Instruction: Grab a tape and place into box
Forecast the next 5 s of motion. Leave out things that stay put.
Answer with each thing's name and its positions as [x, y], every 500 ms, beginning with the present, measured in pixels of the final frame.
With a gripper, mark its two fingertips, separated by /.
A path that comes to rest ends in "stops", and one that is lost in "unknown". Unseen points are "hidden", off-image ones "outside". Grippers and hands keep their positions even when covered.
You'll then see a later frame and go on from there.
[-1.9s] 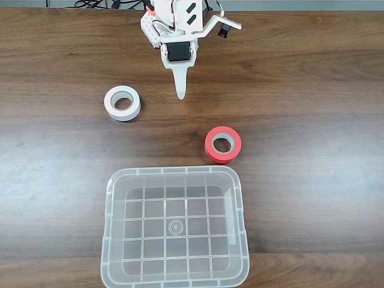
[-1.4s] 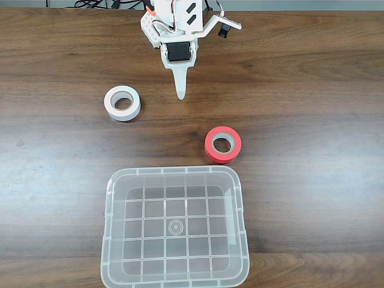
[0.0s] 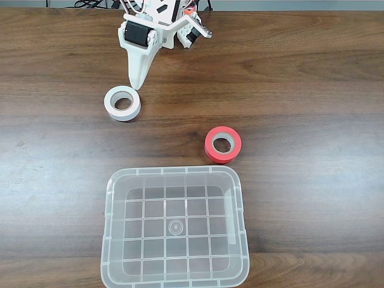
white tape roll: [122, 103] [122, 103] [122, 103] [122, 103] [122, 103] [122, 103] [123, 101] [123, 94] [121, 84] [142, 127] [164, 169]
gripper: [135, 91]/[135, 91] [128, 83]/[128, 83] [121, 75]/[121, 75] [115, 91]/[115, 91] [114, 106]/[108, 119] [114, 109]/[107, 129] [123, 111]/[119, 130] [122, 114]/[121, 117] [117, 98]/[116, 101] [120, 87]/[120, 89] [154, 159]/[155, 162]

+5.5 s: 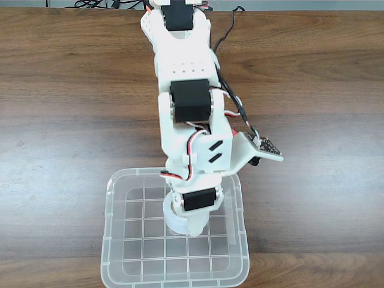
white tape roll: [186, 212] [192, 250] stops
gripper: [192, 229]/[193, 233] [189, 236]/[195, 254] [178, 228]/[183, 248] [177, 173]/[177, 174] [168, 64]/[168, 65] [169, 44]/[169, 44] [176, 92]/[176, 92] [176, 96]/[176, 96] stops

